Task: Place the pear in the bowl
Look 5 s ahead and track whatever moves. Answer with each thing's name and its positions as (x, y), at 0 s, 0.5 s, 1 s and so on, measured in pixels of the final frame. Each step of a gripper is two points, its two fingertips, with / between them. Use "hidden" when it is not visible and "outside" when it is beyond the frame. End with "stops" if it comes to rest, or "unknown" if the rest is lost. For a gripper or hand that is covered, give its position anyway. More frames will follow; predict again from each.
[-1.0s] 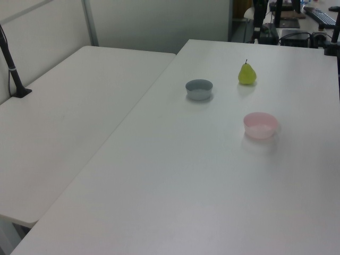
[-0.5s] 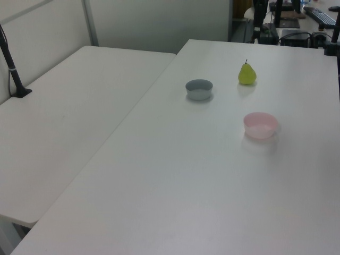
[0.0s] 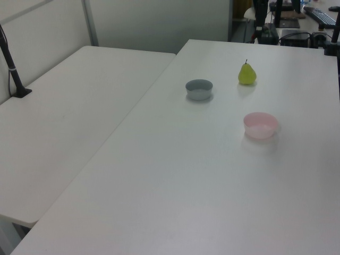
green pear: (247, 75) (247, 75) (247, 75) (247, 75) (247, 75) (247, 75) (247, 72) (250, 59) (253, 43) (255, 40) (251, 75)
gripper: (258, 29)/(258, 37) (264, 20)/(268, 29) (265, 18)/(265, 27) (258, 37)/(254, 46) (258, 58)/(252, 68) (250, 66)/(245, 75) (248, 69)/(244, 75) (252, 55)/(248, 60) (258, 31)/(255, 36) (257, 34)/(255, 39) (252, 68)/(250, 73)

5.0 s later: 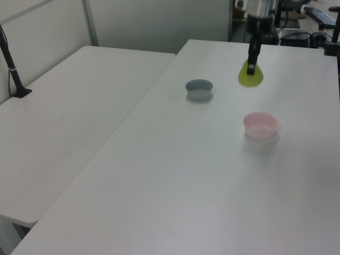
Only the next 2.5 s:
green pear: (251, 74) (258, 106) (257, 117) (260, 122) stops
gripper: (252, 67)/(250, 73) (257, 99)/(257, 106) (257, 112)/(256, 119) (260, 106)/(258, 118) (261, 83)/(259, 95) (265, 43)/(261, 53)

